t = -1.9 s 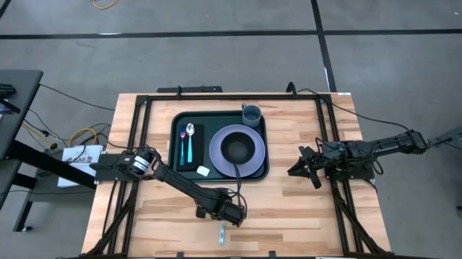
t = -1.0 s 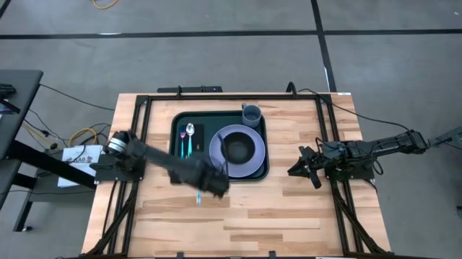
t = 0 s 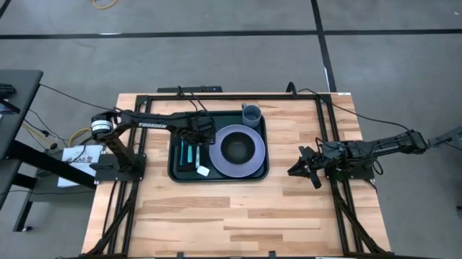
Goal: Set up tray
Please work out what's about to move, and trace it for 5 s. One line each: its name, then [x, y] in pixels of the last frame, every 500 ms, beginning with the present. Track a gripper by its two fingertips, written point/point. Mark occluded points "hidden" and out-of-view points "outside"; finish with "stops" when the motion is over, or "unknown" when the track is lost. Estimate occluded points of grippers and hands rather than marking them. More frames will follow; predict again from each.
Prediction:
robot's left gripper: [198, 143]/[198, 143] [197, 144]/[198, 144] [203, 138]/[203, 138] [214, 128]/[214, 128] [218, 137]/[218, 137] [220, 146]/[220, 146] [220, 145]/[220, 145] [222, 159]/[222, 159] [214, 167]/[214, 167] [196, 165]/[196, 165] [184, 161]/[184, 161]
robot's right gripper: [288, 175]/[288, 173] [288, 175]/[288, 173] [288, 175]/[288, 173] [288, 175]/[288, 173] [288, 175]/[287, 172] [292, 167]/[291, 165] [296, 162]/[294, 160] stops

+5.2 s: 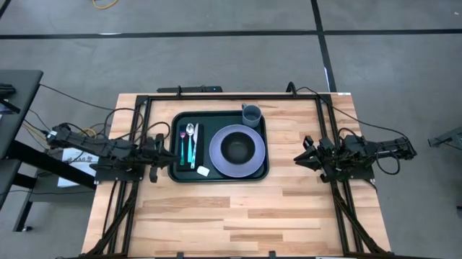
robot's left gripper: [182, 158]/[182, 158] [177, 160]/[177, 160] [178, 164]/[178, 164] [180, 154]/[180, 154] [180, 152]/[180, 152] [182, 144]/[182, 144] stops

